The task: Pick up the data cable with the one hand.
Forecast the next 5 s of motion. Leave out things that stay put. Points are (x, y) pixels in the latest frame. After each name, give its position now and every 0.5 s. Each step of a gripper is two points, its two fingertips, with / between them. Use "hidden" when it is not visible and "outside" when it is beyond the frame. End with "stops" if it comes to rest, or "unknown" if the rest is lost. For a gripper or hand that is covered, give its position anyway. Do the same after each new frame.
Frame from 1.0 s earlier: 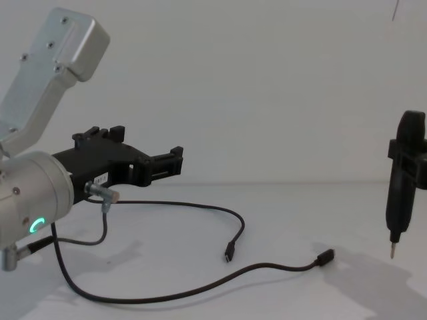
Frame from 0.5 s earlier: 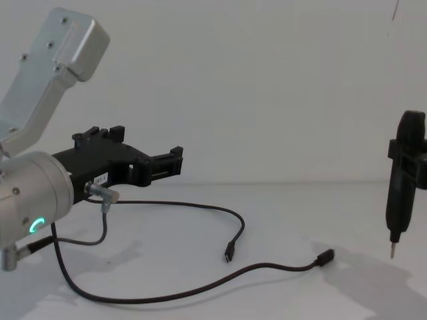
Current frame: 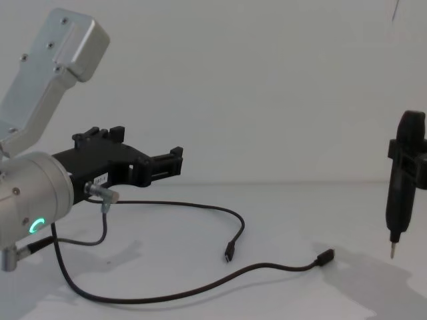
black data cable: (177, 261) (177, 261) (177, 261) (177, 261) (177, 261) (177, 261) (177, 261) (177, 261) (175, 260) (174, 254) (173, 248)
black screwdriver-style test pen: (404, 177) (404, 177) (404, 177) (404, 177) (404, 177) (404, 177) (404, 177) (404, 177) (403, 167) (391, 112) (374, 84)
left gripper: (178, 159)/(118, 135) (190, 168)/(133, 143) (214, 202)/(161, 172) (248, 250)/(201, 216) (273, 278)/(229, 246) (275, 282)/(231, 252) (273, 284)/(237, 260) (263, 279)/(245, 267) (255, 274)/(249, 270) (251, 258)/(247, 255) (249, 247)/(245, 244)
right gripper: (394, 149)/(411, 146) (394, 149)/(411, 146) (394, 149)/(411, 146) (394, 149)/(411, 146) (394, 149)/(411, 146) (394, 149)/(411, 146) (394, 149)/(411, 146) (394, 149)/(411, 146) (393, 139)/(410, 136) (383, 84)/(402, 83) (368, 55)/(387, 55)

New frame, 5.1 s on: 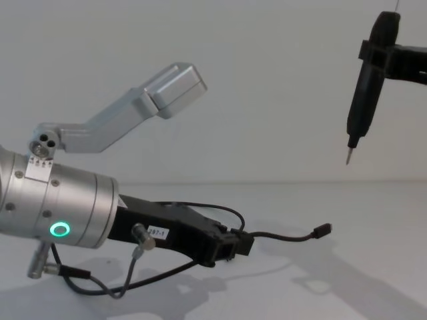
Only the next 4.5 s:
black screwdriver-style test pen: (371, 80) (360, 98) (351, 115) (345, 132) (345, 138) (345, 141) (345, 145) (344, 149) (340, 149) (337, 149)
right gripper: (365, 51)/(384, 51) (354, 69)/(372, 69) (343, 87)/(361, 87) (337, 106)/(355, 104) (336, 112)/(354, 111) (337, 116)/(354, 115) (337, 120)/(354, 119) (335, 123)/(352, 122) (331, 124)/(349, 123) (328, 124)/(346, 123)

